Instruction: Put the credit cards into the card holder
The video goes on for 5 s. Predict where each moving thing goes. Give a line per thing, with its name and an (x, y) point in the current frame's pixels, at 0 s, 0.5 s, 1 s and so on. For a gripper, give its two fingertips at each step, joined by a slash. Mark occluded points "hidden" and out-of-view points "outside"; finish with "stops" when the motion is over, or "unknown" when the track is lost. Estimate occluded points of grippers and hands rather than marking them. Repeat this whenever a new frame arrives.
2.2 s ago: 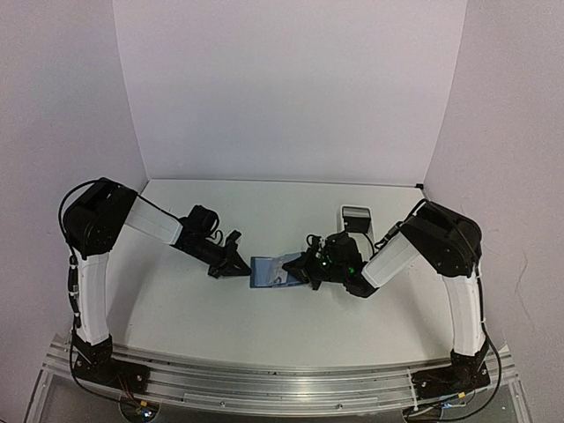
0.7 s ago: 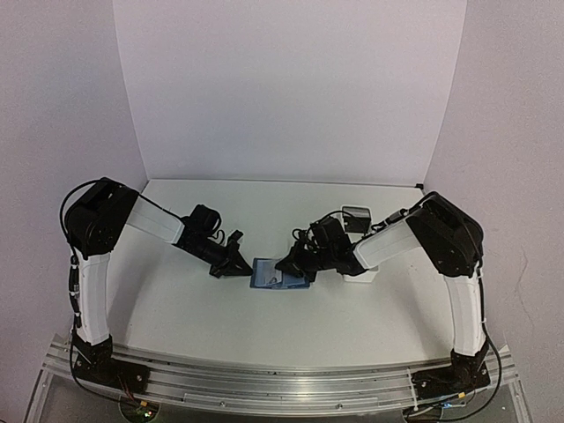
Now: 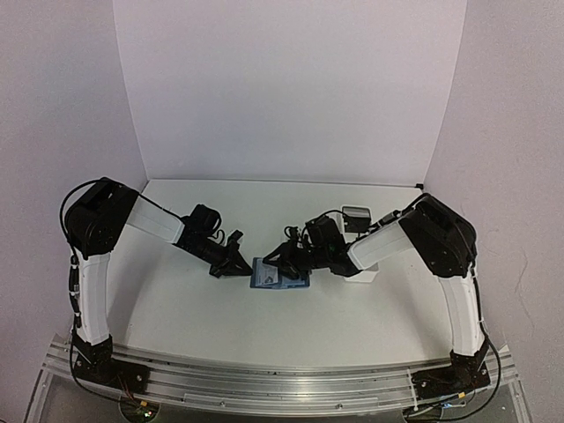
robot's left gripper: (251, 274)/(251, 274) (251, 273)/(251, 273) (251, 272)/(251, 272) (251, 273)/(251, 273) (251, 272)/(251, 272) (236, 252)/(249, 248) (235, 239)/(248, 247) (233, 238)/(247, 249) (232, 244)/(246, 255) stops
robot's right gripper: (264, 262)/(272, 269) (259, 259)/(276, 268) (269, 262)/(288, 270) (267, 257)/(294, 265) (264, 254)/(291, 260) (331, 181)/(357, 173) (359, 229)/(362, 201) (355, 226)/(355, 208) (354, 223)/(354, 206) (352, 225)/(352, 214) (351, 216)/(351, 216)

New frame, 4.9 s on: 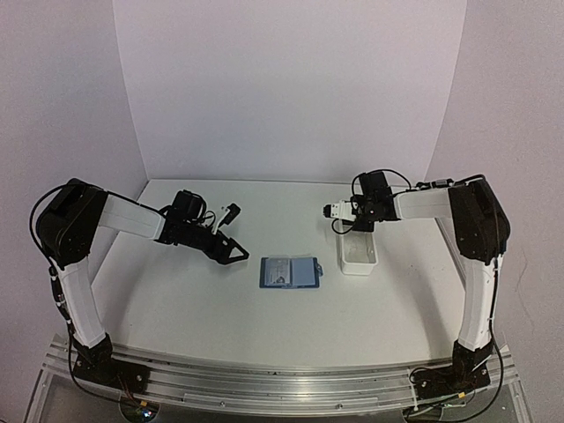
black credit card: (355, 220) (355, 217) (355, 213) (355, 210) (354, 205) (342, 186) (300, 167) (286, 180) (281, 186) (279, 189) (275, 194)
black credit card: hidden hidden hidden hidden hidden hidden (300, 167) (286, 180) (281, 186) (280, 189) (287, 191)
robot's left gripper: (232, 246)/(247, 256) (233, 247)/(247, 256) (233, 247)/(247, 256) (234, 248)/(247, 256) (234, 248)/(248, 256) (236, 247)/(248, 255) (252, 202)/(256, 210) (258, 190)/(260, 195) (267, 189)/(266, 190) stops
robot's right gripper: (351, 216)/(351, 216) (352, 216)/(352, 216) (353, 214)/(353, 214) (352, 211)/(352, 211) (352, 209)/(352, 209) (346, 171)/(346, 171) (305, 158)/(305, 158) (294, 172)/(294, 172) (287, 179)/(287, 179) stops

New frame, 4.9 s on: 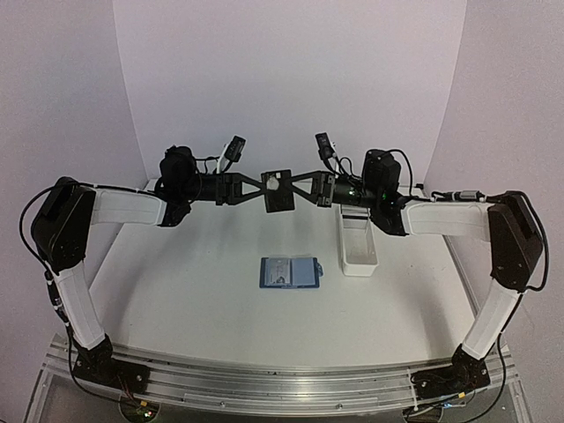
black credit card: (278, 191) (270, 202) (266, 209) (265, 210) (265, 213) (264, 214) (264, 216) (269, 235) (271, 257) (281, 266) (284, 261)
black credit card: (280, 190) (303, 192) (351, 221) (355, 243) (350, 251) (344, 250) (343, 250) (343, 249) (343, 249) hidden hidden
robot's left gripper: (267, 189)/(267, 189) (262, 198)/(262, 198) (259, 207)/(259, 207) (258, 208)/(258, 208) (257, 210)/(257, 210) (257, 211)/(257, 211) (257, 211)/(257, 211) (263, 229)/(263, 229) (264, 251)/(264, 251) (273, 264)/(273, 264) (279, 256)/(279, 256)
robot's right gripper: (285, 183)/(285, 183) (302, 185)/(302, 185) (355, 197)/(355, 197) (358, 243)/(358, 243) (350, 242)/(350, 242) (344, 243)/(351, 243) (340, 230)/(347, 230) (313, 225)/(324, 225) (301, 256)/(313, 257) (304, 268)/(317, 271) (303, 272)/(315, 274)

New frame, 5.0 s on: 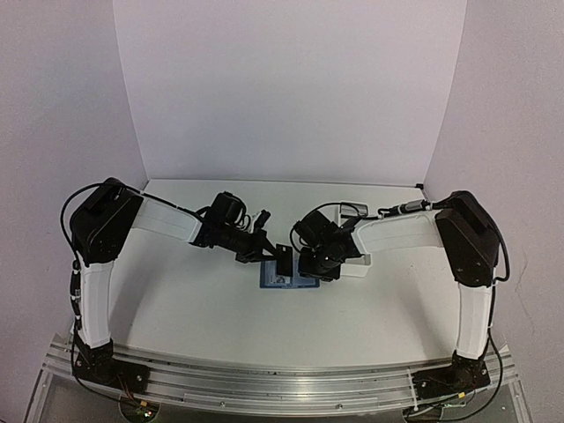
robot's left gripper: (278, 257)/(278, 257) (277, 258)/(277, 258) (276, 264)/(276, 264) (273, 264)/(273, 264) (273, 258)/(273, 258) (274, 264)/(274, 264) (272, 256)/(272, 256) (274, 254)/(274, 254) (274, 262)/(274, 262) (275, 266)/(275, 266) (278, 269)/(278, 269)

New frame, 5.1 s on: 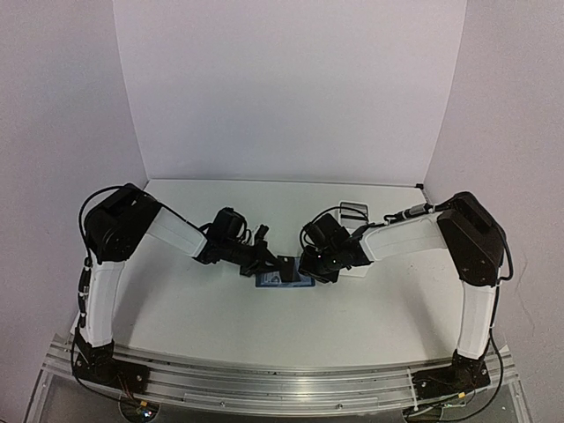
robot's left gripper: (281, 268)/(281, 268) (279, 266)/(279, 266) (280, 268)/(280, 268) (288, 267)/(288, 267) (286, 267)/(292, 263) (276, 261)/(289, 255) (251, 263)/(266, 257) (252, 268)/(265, 263) (254, 268)/(266, 263) (254, 268)/(266, 263) (260, 266)/(271, 263)
robot's right gripper: (299, 271)/(309, 275) (299, 271)/(309, 275) (299, 270)/(309, 274) (297, 269)/(307, 273) (296, 268)/(306, 272) (302, 274)/(313, 278) (296, 263)/(305, 266) (295, 269)/(306, 272) (295, 266)/(305, 268) (290, 259)/(300, 262) (275, 256)/(285, 259)

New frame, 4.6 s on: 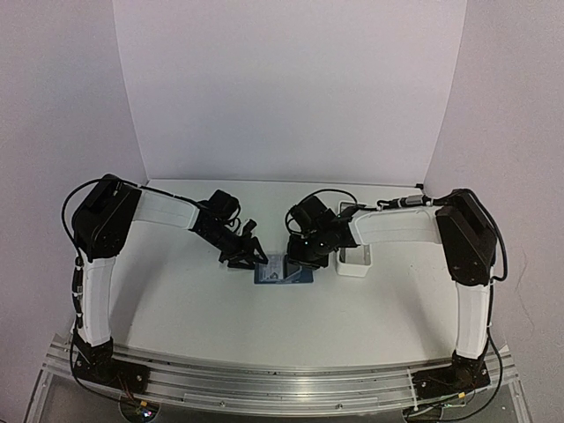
blue card holder: (284, 269) (288, 269) (293, 270) (300, 271) (306, 271) (307, 271) (308, 270) (309, 269) (308, 268) (298, 269) (292, 268)
black credit card: (293, 265) (291, 264) (290, 263) (295, 266) (298, 268) (298, 269) (297, 270) (297, 269) (296, 269) (286, 268) (280, 267)
robot's left gripper: (254, 268)/(266, 263) (262, 267)/(272, 264) (265, 269)/(274, 266) (269, 259)/(279, 258) (273, 261)/(285, 263) (280, 251)/(290, 267) (278, 255)/(287, 273) (277, 253)/(286, 272) (273, 253)/(282, 271) (250, 239)/(259, 255) (259, 239)/(267, 253)
robot's right gripper: (288, 260)/(299, 262) (278, 261)/(287, 263) (286, 265)/(295, 268) (299, 268)/(301, 268) (303, 263)/(303, 263) (309, 257)/(312, 257) (310, 242)/(319, 242) (307, 256)/(310, 256) (301, 261)/(303, 261) (289, 265)/(291, 266) (282, 262)/(284, 263)

